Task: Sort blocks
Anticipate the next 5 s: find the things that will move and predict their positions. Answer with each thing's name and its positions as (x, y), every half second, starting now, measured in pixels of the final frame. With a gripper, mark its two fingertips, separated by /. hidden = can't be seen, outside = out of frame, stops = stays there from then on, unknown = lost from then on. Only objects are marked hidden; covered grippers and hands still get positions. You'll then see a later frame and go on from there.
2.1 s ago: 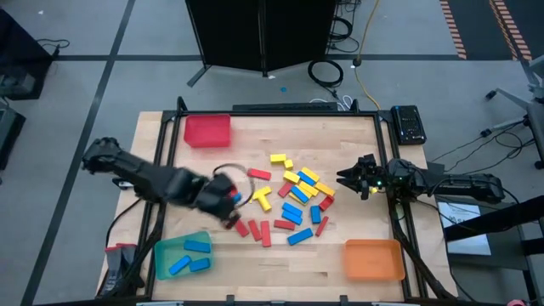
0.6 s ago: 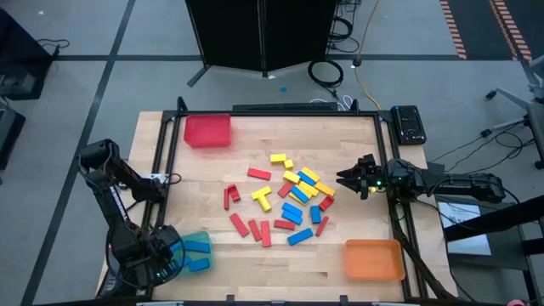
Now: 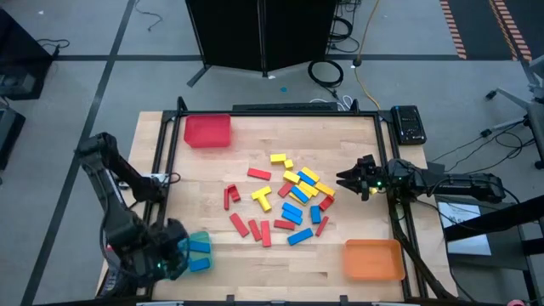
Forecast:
blue block: (315, 214) (315, 214) (315, 214) (315, 214) (315, 214) (310, 214) (301, 213) (292, 212) (281, 180) (270, 138) (268, 136)
robot's left gripper: (180, 248)/(186, 258) (210, 198)/(217, 209) (199, 179)/(205, 191) (190, 170)/(196, 182) (190, 169)/(195, 182) (190, 169)/(195, 182) (190, 169)/(195, 182) (191, 160)/(198, 173) (204, 152)/(212, 163) (238, 149)/(242, 163) (262, 147)/(265, 162)
robot's right gripper: (336, 182)/(336, 176) (341, 169)/(340, 160) (315, 201)/(314, 191) (312, 221)/(319, 215) (308, 222)/(319, 214) (309, 216)/(320, 210) (304, 221)/(314, 214) (307, 222)/(311, 219) (273, 172)/(277, 167) (265, 137)/(267, 131) (263, 139)/(265, 133)

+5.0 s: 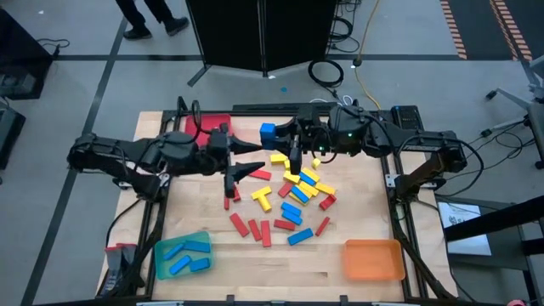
blue block: (268, 136) (271, 137) (268, 139) (267, 139) (265, 139) (261, 139) (223, 170) (197, 213) (190, 240) (189, 249) (193, 251)
robot's left gripper: (262, 147)/(265, 162) (266, 141)/(266, 154) (266, 132)/(267, 144) (274, 139)/(274, 151) (272, 141)/(271, 149) (269, 140)/(269, 148) (212, 176)/(213, 184) (195, 214)/(197, 222) (183, 240)/(184, 247) (183, 250)/(185, 259) (189, 247)/(192, 260)
robot's right gripper: (263, 139)/(265, 133) (265, 142)/(266, 135) (264, 145)/(265, 137) (264, 145)/(265, 138) (263, 145)/(265, 136) (266, 153)/(270, 127) (321, 172)/(327, 152) (323, 215)/(332, 194) (323, 219)/(331, 200) (321, 217)/(330, 198) (298, 205)/(306, 187)

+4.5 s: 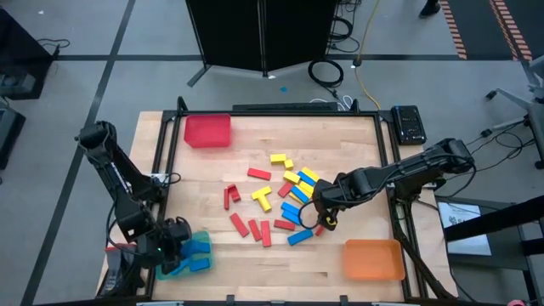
robot's left gripper: (183, 250)/(185, 259) (189, 247)/(192, 260) (202, 211)/(204, 220) (203, 206)/(205, 216) (205, 203)/(207, 212) (207, 196)/(211, 205) (208, 193)/(212, 202) (208, 192)/(212, 202) (208, 191)/(212, 201) (208, 189)/(212, 199) (207, 177)/(212, 186)
robot's right gripper: (321, 217)/(330, 198) (298, 205)/(306, 187) (301, 193)/(312, 176) (298, 201)/(307, 185) (301, 196)/(304, 190) (303, 194)/(303, 194) (301, 198)/(302, 197) (301, 204)/(306, 190) (302, 198)/(306, 186) (304, 192)/(305, 189) (298, 189)/(299, 185)

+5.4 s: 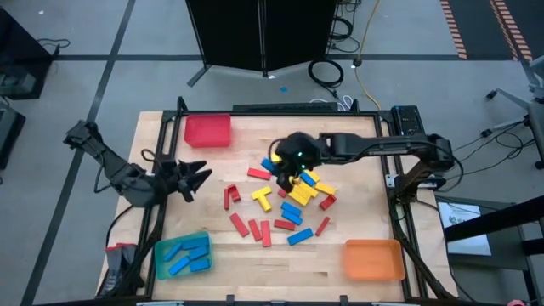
blue block: (270, 167) (256, 144) (254, 149) (252, 151) (248, 156) stops
robot's left gripper: (207, 162)/(212, 170) (219, 147)/(219, 161) (237, 144)/(236, 159) (245, 143)/(243, 158) (245, 144)/(242, 160) (249, 148)/(246, 162) (248, 146)/(246, 156) (248, 148)/(247, 155) (249, 142)/(248, 157) (255, 137)/(254, 157) (258, 142)/(256, 163)
robot's right gripper: (270, 171)/(272, 167) (256, 150)/(257, 145) (255, 156)/(255, 150) (253, 158)/(254, 153) (250, 161)/(250, 156) stops

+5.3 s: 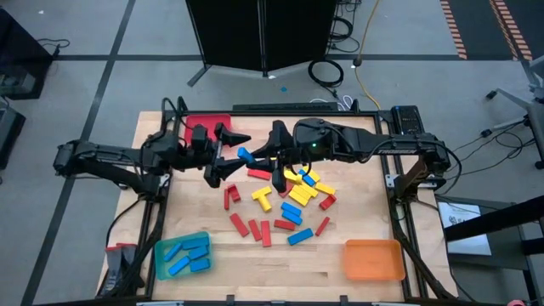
blue block: (246, 156) (246, 154) (245, 152) (245, 149) (236, 154) (213, 184) (192, 240) (180, 253) (186, 251) (192, 248) (194, 247)
robot's left gripper: (251, 138)/(248, 159) (251, 139)/(248, 158) (253, 142)/(250, 159) (252, 142)/(252, 149) (248, 140)/(247, 148) (222, 182)/(220, 187) (196, 239)/(197, 245) (180, 253)/(181, 260) (177, 257)/(179, 265) (181, 259)/(185, 275) (199, 228)/(200, 241)
robot's right gripper: (248, 163)/(248, 157) (247, 161)/(248, 155) (247, 158)/(247, 153) (247, 156)/(247, 151) (257, 163)/(262, 143) (313, 175)/(318, 157) (321, 182)/(326, 164) (319, 178)/(325, 159) (318, 178)/(324, 159) (311, 200)/(311, 180) (300, 228)/(295, 210)

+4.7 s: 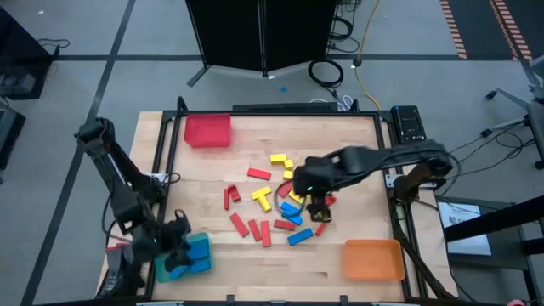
blue block: (300, 236) (300, 236) hidden hidden hidden hidden (277, 201) (258, 160) (263, 136) (266, 128) (266, 126)
robot's left gripper: (190, 250)/(193, 264) (202, 215)/(203, 228) (203, 209)/(202, 224) (204, 206)/(204, 220) (204, 199)/(206, 213) (205, 191)/(207, 205) (201, 170)/(207, 183) (207, 150)/(209, 165) (224, 135)/(230, 149) (239, 123)/(249, 137) (255, 123)/(264, 137)
robot's right gripper: (306, 210)/(305, 190) (297, 238)/(290, 220) (308, 249)/(304, 231) (302, 248)/(298, 231) (303, 236)/(302, 227) (300, 235)/(299, 229) (278, 203)/(279, 196) (256, 164)/(259, 157) (261, 139)/(265, 133) (265, 131)/(270, 125) (265, 129)/(270, 123)

